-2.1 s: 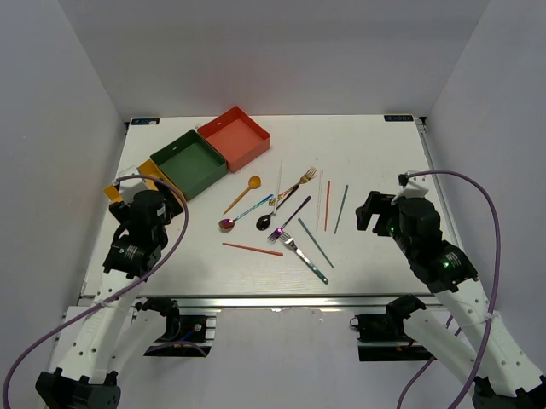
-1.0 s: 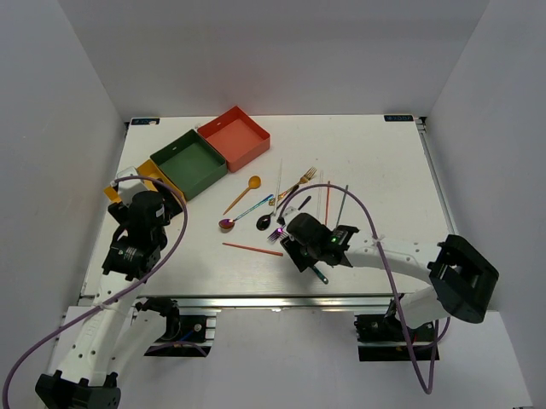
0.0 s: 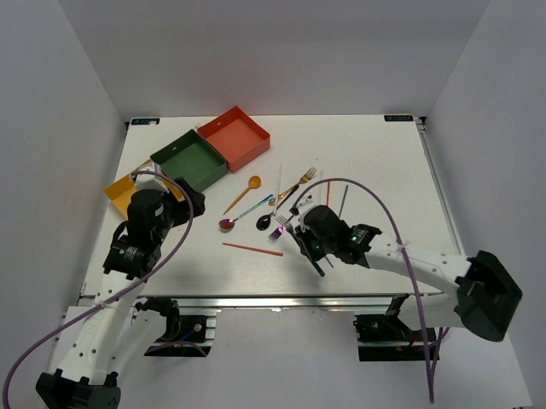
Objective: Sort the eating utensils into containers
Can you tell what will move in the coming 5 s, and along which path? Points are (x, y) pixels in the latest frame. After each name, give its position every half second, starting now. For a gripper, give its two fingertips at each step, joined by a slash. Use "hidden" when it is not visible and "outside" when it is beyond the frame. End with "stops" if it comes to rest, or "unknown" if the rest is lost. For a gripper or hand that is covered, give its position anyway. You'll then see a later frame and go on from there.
silver fork with teal handle: (300, 245) (279, 216) (259, 211) (241, 206) (172, 193) (143, 194) (144, 202) (143, 205) hidden hidden hidden
robot's left gripper: (177, 204)/(203, 195) (236, 194)/(249, 192) (253, 200)/(262, 198) (253, 190)/(253, 190) (134, 165)/(134, 165) (132, 186)/(132, 186) (128, 197)/(139, 173) (155, 187)/(177, 169) (159, 208)/(186, 196) stops
robot's right gripper: (302, 250)/(304, 249) (278, 221)/(280, 220) (259, 218)/(260, 217) (246, 219)/(266, 206) (297, 202)/(320, 194) (295, 216)/(316, 207) (289, 215)/(310, 208) (287, 189)/(312, 193) (278, 183)/(297, 187) (285, 179)/(299, 183) (290, 178)/(302, 181)

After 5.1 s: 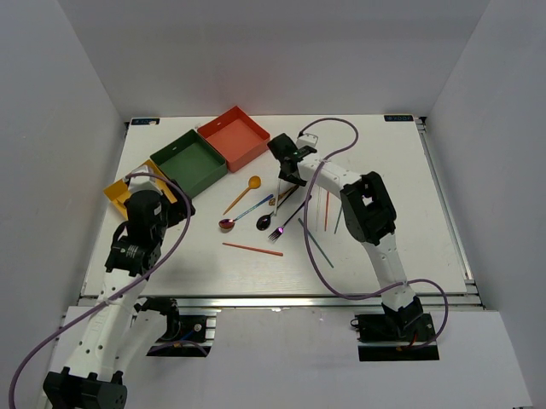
gold fork: (293, 187) (293, 187) (293, 187) (293, 187) (292, 186) (290, 183) (286, 181) (285, 180) (291, 181) (289, 174) (256, 190)
robot's left gripper: (161, 209)/(189, 198) (156, 211)/(183, 199) (137, 219)/(162, 200) (127, 220)/(152, 199) (131, 215)/(157, 196) (140, 211)/(167, 194) (152, 210)/(179, 195) (157, 211)/(185, 198) (159, 211)/(187, 199) (182, 194)/(207, 182) (217, 174)/(239, 165)
robot's right gripper: (290, 178)/(302, 181) (291, 180)/(302, 184) (287, 180)/(303, 186) (281, 177)/(302, 186) (284, 175)/(304, 185) (292, 174)/(302, 179) (292, 173)/(299, 175) (289, 178)/(292, 179) (294, 178)/(294, 178) (297, 164)/(297, 164) (245, 190)/(245, 190)

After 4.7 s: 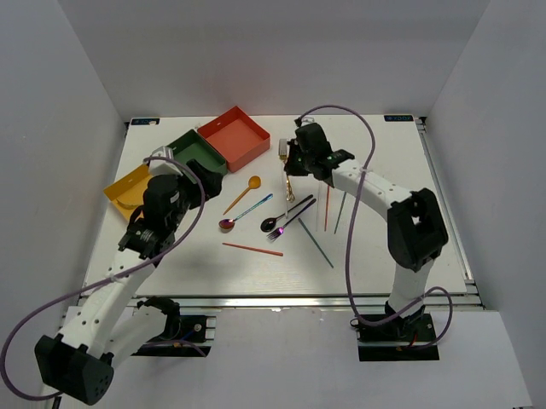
gold fork: (287, 170) (243, 199) (234, 195) (199, 200) (164, 205) (146, 208) hidden hidden hidden hidden hidden
black spoon: (286, 213) (286, 213) (286, 213) (286, 213) (286, 213) (286, 213) (286, 213) (286, 213) (282, 218) (280, 222) (276, 219)
robot's left gripper: (197, 186)/(221, 175) (219, 177)/(240, 168) (219, 175)/(220, 174) (116, 185)/(117, 184) (113, 200)/(122, 183) (106, 184)/(122, 160) (144, 215)/(168, 198) (153, 216)/(177, 200) stops
robot's right gripper: (285, 169)/(285, 169) (238, 193)/(238, 193) (230, 193)/(238, 187) (273, 182)/(291, 181) (269, 183)/(285, 179) (274, 176)/(294, 173) (286, 181)/(311, 181) (279, 203)/(292, 205) (280, 219)/(291, 222) (285, 221)/(295, 223) (289, 223)/(290, 224)

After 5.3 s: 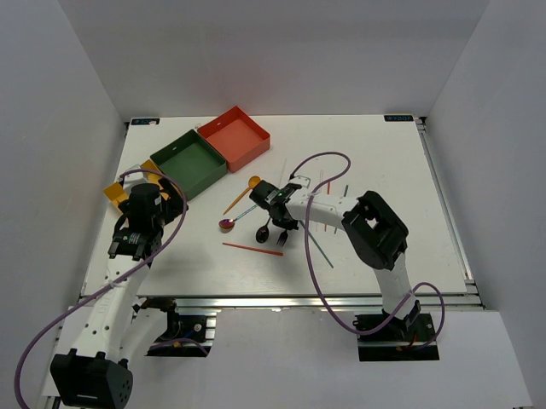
purple fork: (290, 218) (281, 205) (237, 199) (222, 199) (158, 188) (153, 196) (150, 202) (153, 199) stops
robot's left gripper: (153, 213)/(179, 199) (175, 193)/(199, 182) (211, 188)/(227, 176) (221, 179)/(221, 179) (136, 175)/(136, 175) (134, 188)/(135, 187) (121, 202)/(132, 178) (128, 197)/(141, 173) (186, 197)/(202, 184) (152, 194)/(158, 183) (154, 206)/(158, 195)
robot's right gripper: (290, 224)/(290, 224) (284, 211)/(284, 211) (239, 200)/(239, 200) (221, 198)/(221, 198) (262, 175)/(283, 170) (263, 179)/(283, 173) (262, 183)/(282, 179) (253, 184)/(274, 179) (255, 188)/(275, 183) (259, 191)/(280, 185) (261, 192)/(282, 186)

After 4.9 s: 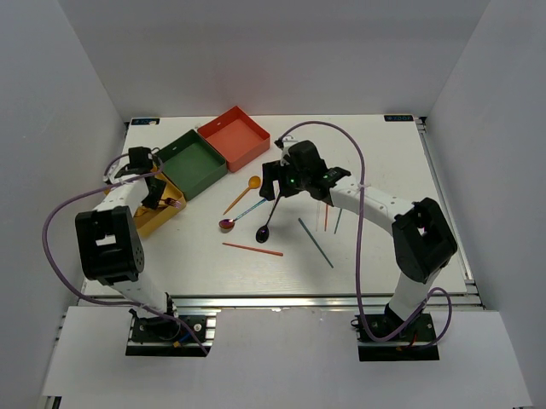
orange spoon: (243, 194) (243, 194) (243, 194) (243, 194) (243, 194) (243, 194) (243, 194) (240, 191) (219, 156) (194, 153) (192, 161)
robot's left gripper: (155, 205)/(160, 193) (161, 206)/(162, 201) (155, 196)/(155, 195) (140, 196)/(142, 189) (140, 196)/(149, 172) (227, 152)/(253, 154) (232, 182)/(248, 189) (243, 195)/(244, 195) (235, 171)/(236, 171) (179, 142)/(180, 142) (177, 150)/(201, 148)
robot's right gripper: (261, 192)/(281, 186) (263, 191)/(284, 185) (264, 190)/(284, 184) (263, 190)/(284, 184) (265, 190)/(287, 184) (298, 183)/(322, 182) (298, 193)/(321, 188) stops

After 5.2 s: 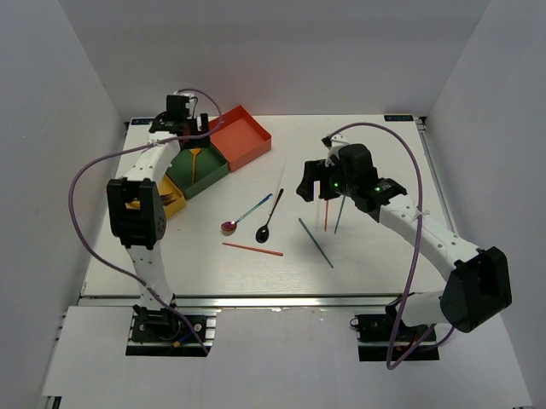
orange spoon: (195, 163) (195, 163) (195, 163) (195, 163) (195, 163) (195, 163) (195, 163) (200, 159) stops
iridescent spoon: (246, 214) (246, 214) (246, 214) (243, 215) (233, 198) (189, 143) (192, 158) hidden (192, 167) stops
robot's left gripper: (181, 145)/(207, 144) (244, 185)/(263, 195) (243, 207)/(255, 214) (249, 213)/(249, 213) (235, 198)/(235, 198) (188, 133)/(188, 133) (186, 138)/(187, 138) (178, 139)/(204, 140) (255, 190)/(277, 198) (260, 222)/(275, 229) (268, 222)/(271, 223)
robot's right gripper: (298, 190)/(321, 185) (304, 190)/(328, 186) (305, 195)/(328, 190) (305, 194)/(328, 188) (305, 194)/(327, 188) (302, 194)/(324, 189) (300, 192)/(322, 187) (299, 191)/(322, 186) (312, 187)/(338, 184) stops

